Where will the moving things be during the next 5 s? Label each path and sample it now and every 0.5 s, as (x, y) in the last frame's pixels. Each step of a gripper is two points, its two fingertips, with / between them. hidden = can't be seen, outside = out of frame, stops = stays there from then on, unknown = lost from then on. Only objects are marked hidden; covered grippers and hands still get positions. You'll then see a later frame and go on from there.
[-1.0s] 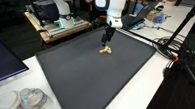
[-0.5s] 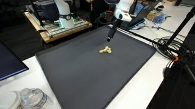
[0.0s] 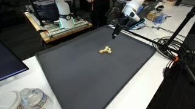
gripper: (113, 38)/(113, 36) (121, 40)/(118, 38) (123, 39)/(121, 37) (121, 35)/(122, 34) (114, 31)/(118, 30) (107, 31)/(113, 29) (102, 32)/(108, 28) (96, 32)/(103, 27) (86, 35)/(94, 28) (83, 40)/(91, 31) (87, 46)/(94, 37)

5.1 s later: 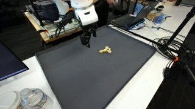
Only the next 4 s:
gripper: (88, 47)/(94, 37) (97, 49)/(101, 39) (110, 50)/(111, 41) (116, 48)/(118, 41) (116, 46)/(120, 41) (118, 42)/(124, 39) (117, 35)/(124, 34) (115, 27)/(123, 26) (106, 20)/(114, 20)

